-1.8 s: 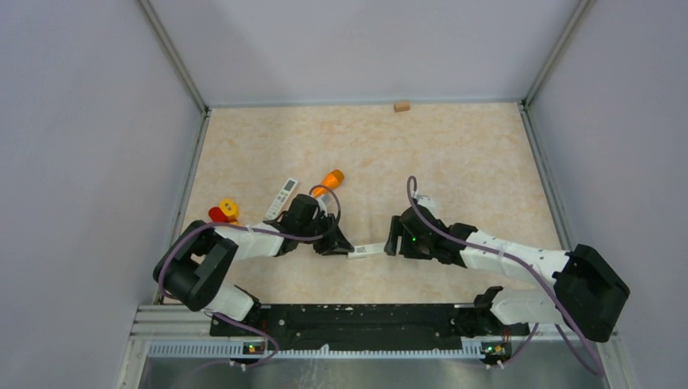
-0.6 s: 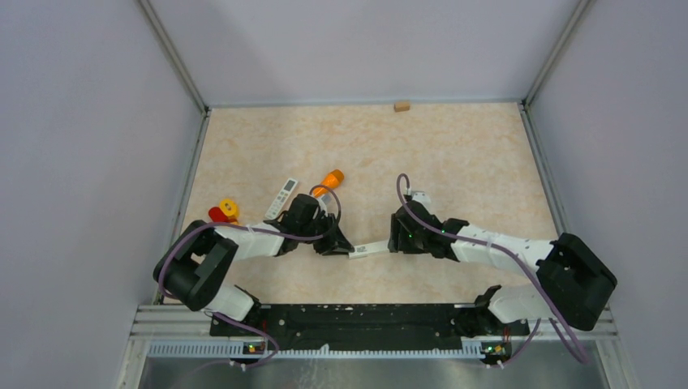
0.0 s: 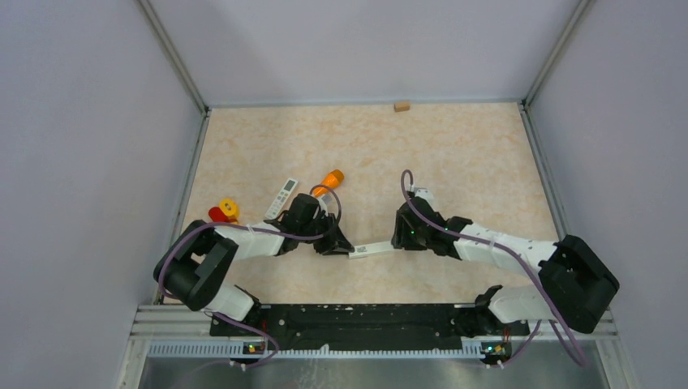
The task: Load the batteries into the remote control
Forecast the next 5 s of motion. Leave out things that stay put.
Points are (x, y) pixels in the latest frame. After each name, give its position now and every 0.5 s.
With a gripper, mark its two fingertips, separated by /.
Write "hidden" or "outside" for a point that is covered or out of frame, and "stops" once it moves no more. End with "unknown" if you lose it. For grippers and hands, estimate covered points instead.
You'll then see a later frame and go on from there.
slim white remote with label: (372, 248) (372, 248) (372, 248) (371, 249) (371, 250) (371, 250) (383, 236) (406, 222) (432, 213) (439, 211) (439, 211)
white remote control with buttons and battery compartment: (282, 200) (282, 200) (282, 200) hidden hidden (282, 200) (282, 200) (282, 200) (282, 200) (277, 188) (287, 169)
robot's left gripper: (349, 252)/(352, 251) (349, 252)/(352, 251) (350, 253)/(352, 252) (333, 248)/(346, 243) (294, 212)/(317, 197) (269, 210)/(293, 192) (266, 209)/(289, 191) (263, 199)/(287, 184) (270, 203)/(293, 195) (272, 200)/(283, 198) (274, 167)/(285, 165)
robot's right gripper: (393, 241)/(405, 241) (396, 241)/(400, 241) (393, 241)/(397, 241) (390, 234)/(411, 232) (363, 249)/(373, 230) (366, 258)/(372, 242) (373, 242)/(377, 236) (425, 200)/(432, 198) (434, 209)/(445, 210) (426, 203)/(448, 206) (391, 195)/(406, 196)

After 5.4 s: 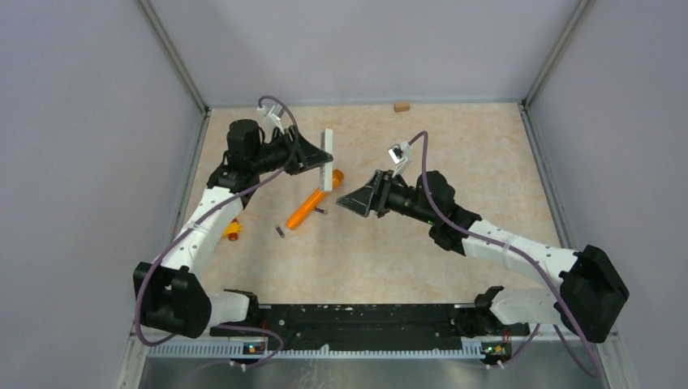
white remote control with buttons and battery compartment: (328, 160) (337, 160) (338, 159) (332, 166) (325, 174) (325, 172) (323, 169) (324, 159) stops
robot's left gripper: (325, 159)/(331, 156) (341, 158)/(342, 154) (340, 158)/(341, 155) (332, 159)/(340, 156) (320, 172)/(329, 168) (331, 177)/(335, 174) (319, 163)/(321, 160) (320, 149)/(321, 146) (320, 149)/(321, 146) (321, 152)/(321, 149) (316, 148)/(316, 145)
robot's right gripper: (338, 199)/(349, 197) (333, 181)/(340, 179) (331, 179)/(337, 176) (327, 185)/(333, 181) (336, 200)/(343, 192) (337, 200)/(344, 191) (342, 176)/(360, 174) (336, 160)/(342, 169) (333, 161)/(335, 166) (339, 166)/(340, 167) (338, 165)/(343, 171)

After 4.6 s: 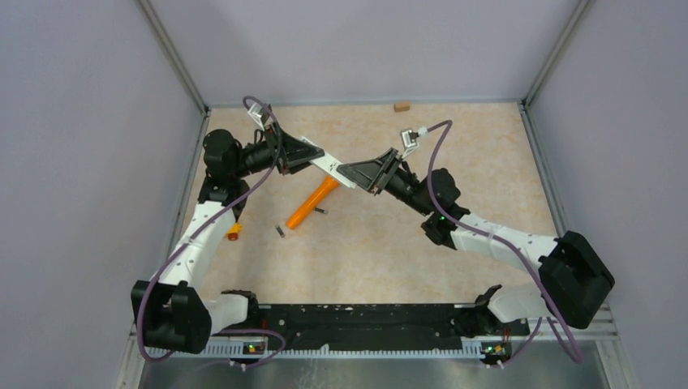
white remote control with buttons and battery compartment: (328, 162) (325, 162) (322, 165) (317, 170) (308, 181) (307, 185) (285, 179) hidden hidden hidden hidden
white battery cover: (345, 177) (344, 177) (341, 179) (342, 179) (362, 196) (372, 229) (372, 232) hidden hidden hidden hidden
robot's left gripper: (322, 152)/(321, 149) (316, 149)/(316, 146) (314, 154)/(316, 152) (313, 161)/(315, 158) (305, 174)/(308, 172) (303, 176)/(307, 175) (287, 173)/(292, 171) (226, 162)/(233, 159) (203, 163)/(210, 159) (193, 166)/(200, 161) (194, 167)/(201, 162)
robot's right gripper: (339, 166)/(340, 167) (337, 166)/(343, 172) (339, 178)/(343, 184) (343, 182)/(343, 183) (362, 196)/(362, 196) (372, 230)/(377, 231) (366, 224)/(383, 223) (291, 226)/(302, 221) (271, 227)/(280, 223) (273, 232)/(282, 227) (277, 229)/(278, 229)

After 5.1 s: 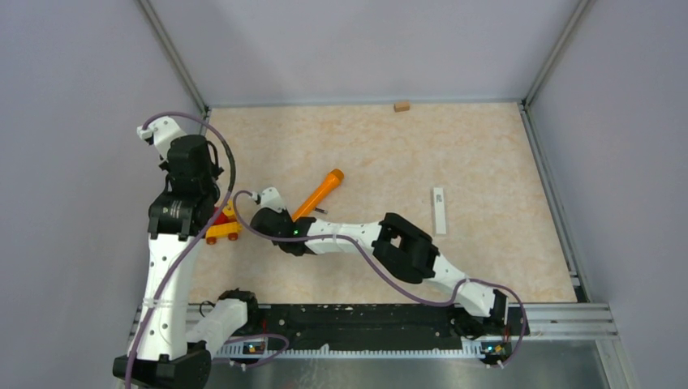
white remote control with buttons and battery compartment: hidden hidden (248, 167) (322, 197) (333, 202) (337, 209) (338, 211) (348, 205) (355, 203) (355, 197) (355, 194)
small dark battery: hidden hidden hidden hidden hidden hidden hidden hidden (375, 192) (366, 206) (364, 207)
robot's left gripper: (194, 167)/(201, 162) (192, 168)/(199, 163) (244, 164)/(251, 161) (319, 188)/(324, 188) (334, 195)/(338, 196) (338, 198)/(341, 200) (337, 202)/(340, 205) (346, 195)/(348, 196) (353, 193)/(354, 193) (355, 186)/(356, 186) (355, 185)/(356, 184)
robot's right gripper: (277, 229)/(279, 229) (276, 221)/(277, 220) (329, 206)/(331, 205) (402, 229)/(403, 229) (407, 240)/(412, 240) (405, 241)/(414, 241) (409, 241)/(412, 241) (406, 226)/(407, 226) (376, 183)/(377, 182) (359, 198)/(360, 198) (359, 199)/(360, 199)

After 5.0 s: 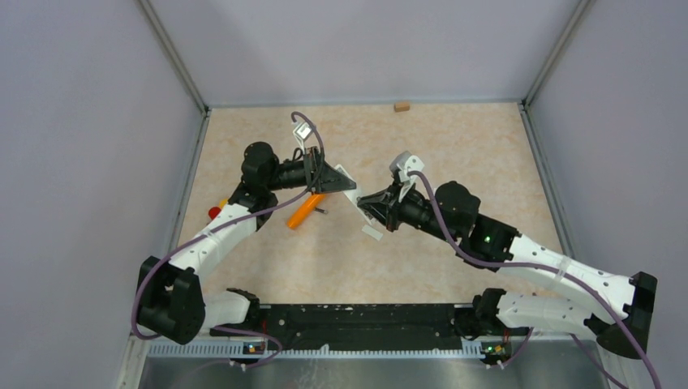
white remote control with buttons and battery compartment: (355, 193) (355, 192) (355, 191) (355, 189) (352, 177) (351, 173) (350, 173) (350, 173) (350, 176) (350, 177) (333, 179)
small dark battery: (364, 207) (364, 206) (364, 205) hidden (363, 185) hidden hidden hidden (363, 190) (363, 191) (346, 191)
robot's left gripper: (355, 184)/(356, 184) (356, 184)/(356, 183) (356, 183)/(356, 182) (355, 179)/(356, 178) (349, 165)/(350, 165) (348, 162)/(349, 161) (349, 164)/(349, 163) (347, 162)/(347, 161) (349, 165)/(349, 165) (348, 166)/(348, 166) (333, 168)/(336, 167)
robot's right gripper: (359, 200)/(360, 199) (360, 203)/(361, 202) (359, 212)/(365, 204) (361, 194)/(382, 180) (364, 186)/(382, 193) (356, 177)/(367, 188) (354, 179)/(362, 188) (354, 178)/(359, 186) (362, 183)/(367, 187) (363, 184)/(370, 188) (377, 185)/(390, 189)

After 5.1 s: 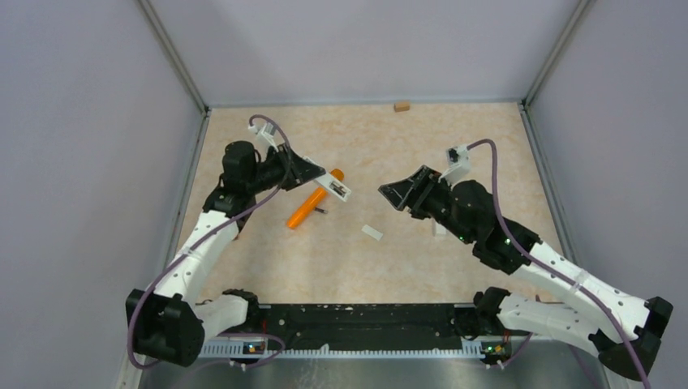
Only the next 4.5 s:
white remote control with buttons and battery compartment: (327, 179) (289, 177) (279, 177) (277, 179) (278, 179) (281, 181) (292, 187) (316, 195) (325, 201) (325, 204)
small dark battery: (339, 190) (304, 184) (293, 184) (289, 188) (289, 189) (293, 190) (304, 196) (328, 205) (338, 211) (337, 215)
small dark battery: (320, 211) (320, 211) (320, 211) hidden hidden hidden hidden (331, 202) (338, 200) (340, 212)
robot's left gripper: (321, 171)/(324, 170) (281, 171)/(286, 169) (273, 169)/(278, 167) (272, 173)/(278, 171) (253, 172)/(259, 169) (256, 172)/(263, 169) (288, 180)/(293, 178) (315, 186)/(318, 186) (321, 192)/(323, 190) (322, 196)/(323, 193)
robot's right gripper: (381, 187)/(395, 191) (350, 205)/(368, 202) (323, 205)/(336, 199) (321, 215)/(332, 208) (316, 217)/(321, 213) (327, 218)/(328, 217) (338, 200)/(339, 199) (333, 202)/(333, 201) (339, 200)/(339, 199) (338, 220)/(339, 219)

